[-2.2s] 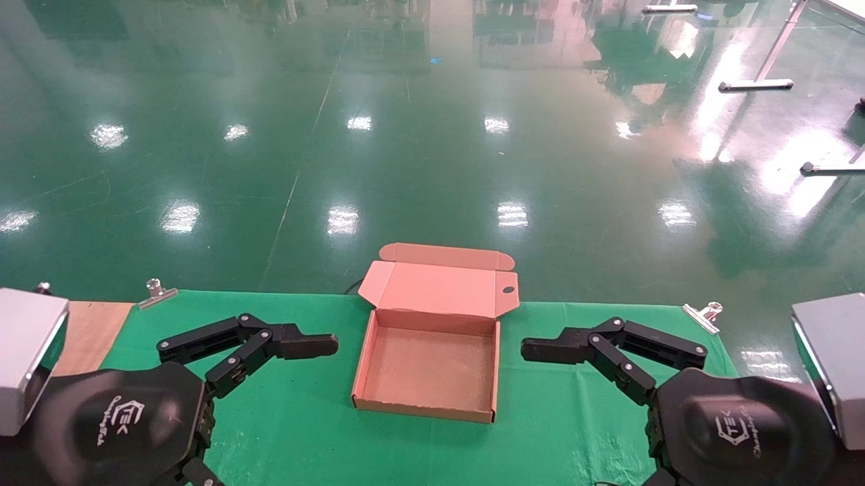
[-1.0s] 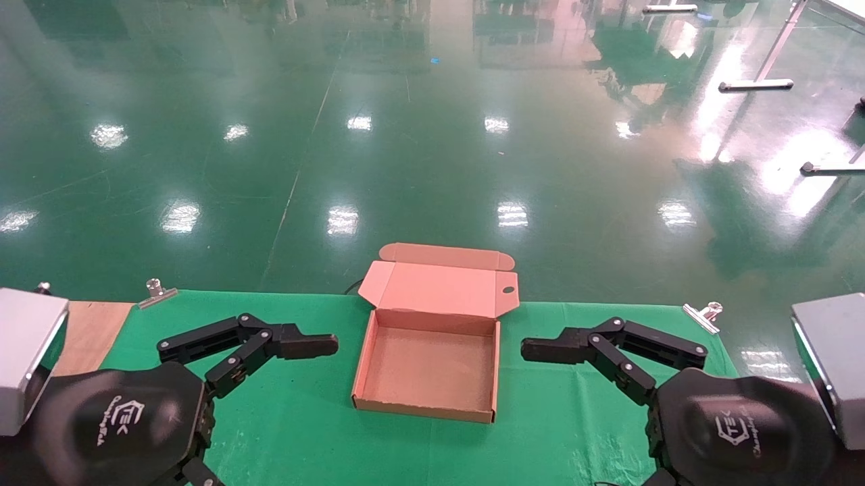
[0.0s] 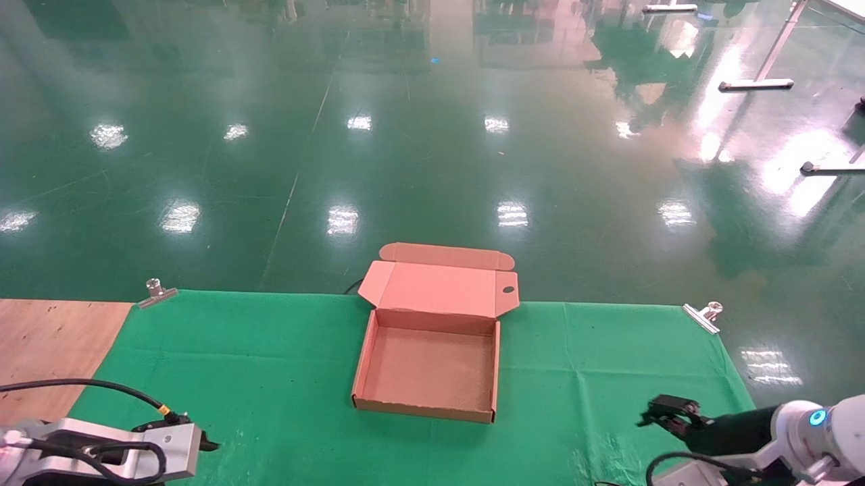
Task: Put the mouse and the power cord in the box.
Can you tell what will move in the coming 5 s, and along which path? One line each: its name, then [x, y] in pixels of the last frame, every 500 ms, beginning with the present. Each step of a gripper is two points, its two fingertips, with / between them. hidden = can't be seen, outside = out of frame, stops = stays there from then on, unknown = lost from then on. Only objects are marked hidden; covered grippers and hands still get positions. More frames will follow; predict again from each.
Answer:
black power cord: hidden hidden hidden hidden hidden hidden hidden hidden [350, 324] [387, 273] [401, 278]
black wired mouse: hidden hidden hidden hidden hidden hidden hidden hidden [534, 341] [520, 307] [508, 291]
robot's left gripper: outside/[229, 460] outside/[217, 479] outside outside outside outside outside/[222, 485] [263, 418]/[267, 406] [330, 313]/[334, 302] [366, 276]/[369, 265] [389, 247]/[389, 237]
robot's right gripper: outside/[643, 457] outside/[639, 471] outside/[622, 469] outside/[627, 479] outside outside outside [615, 416]/[613, 411] [556, 317]/[554, 313] [512, 279]/[512, 275] [512, 242]/[512, 238]

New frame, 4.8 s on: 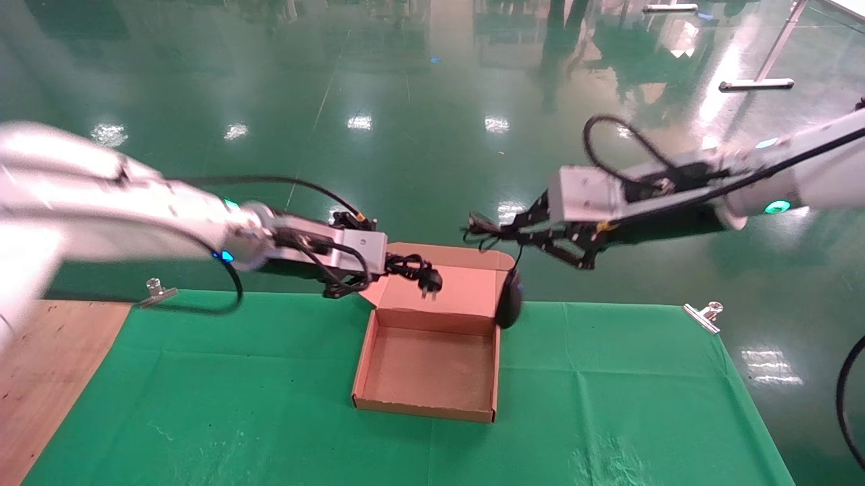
black power cord: [396, 269] [411, 297] [425, 326] [431, 338] [434, 345] [434, 349] stops
black wired mouse: [506, 288] [512, 299] [519, 310] [532, 317] [513, 314] [479, 321] [434, 343] [397, 363] [398, 372] [414, 372] [410, 374]
robot's left gripper: [388, 253]/[389, 243] [400, 271]/[399, 262] [424, 327]/[424, 318] [430, 349]/[429, 340] [434, 352]/[434, 335] [414, 345]/[410, 311] [345, 342]/[331, 296] [277, 338]/[252, 289] [289, 349]/[265, 301] [322, 341]/[300, 293] [325, 340]/[304, 293]
robot's right gripper: [509, 253]/[509, 249] [516, 250]/[516, 245] [523, 275]/[522, 270] [528, 283]/[527, 279] [520, 280]/[520, 275] [493, 284]/[493, 279] [435, 300]/[434, 296] [384, 339]/[384, 335] [415, 353]/[414, 349] [432, 346]/[432, 342] [433, 352]/[432, 336]

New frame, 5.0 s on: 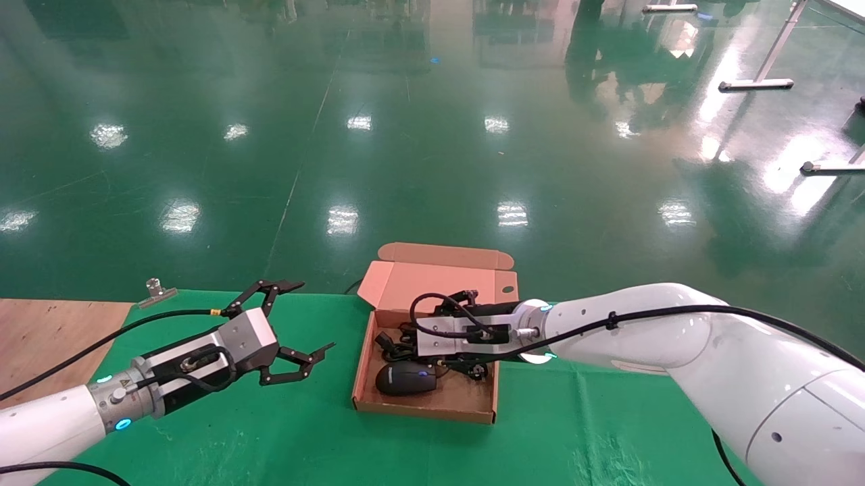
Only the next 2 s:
robot's left gripper: [325, 340]/[304, 293] [332, 331]/[308, 282] [341, 315]/[313, 261] [342, 325]/[317, 258] [334, 389]/[321, 297]
robot's right gripper: [433, 353]/[431, 335] [423, 385]/[427, 345] [416, 404]/[431, 348] [436, 409]/[455, 342] [493, 458]/[503, 358]

